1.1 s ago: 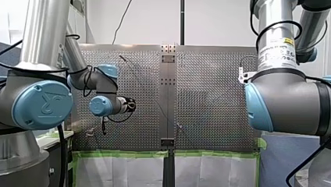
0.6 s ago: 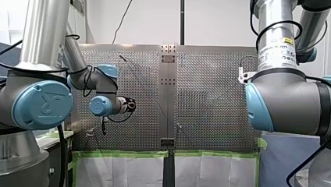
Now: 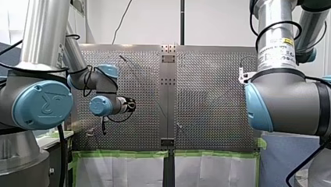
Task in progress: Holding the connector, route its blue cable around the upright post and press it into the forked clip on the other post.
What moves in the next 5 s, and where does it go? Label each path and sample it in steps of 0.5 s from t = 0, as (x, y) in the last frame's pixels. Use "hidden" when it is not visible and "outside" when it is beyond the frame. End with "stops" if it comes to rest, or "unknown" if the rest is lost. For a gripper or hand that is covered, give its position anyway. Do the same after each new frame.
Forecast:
robot's left gripper: (134, 105) (134, 105) (134, 105) (134, 105) (134, 105) (134, 105) (133, 105) (132, 104) (129, 101) (124, 100) (122, 100)
robot's right gripper: (247, 78) (247, 79) (247, 78) (248, 78) (250, 78) (253, 79) (258, 81) (249, 76) (239, 82) (229, 91) (219, 97)

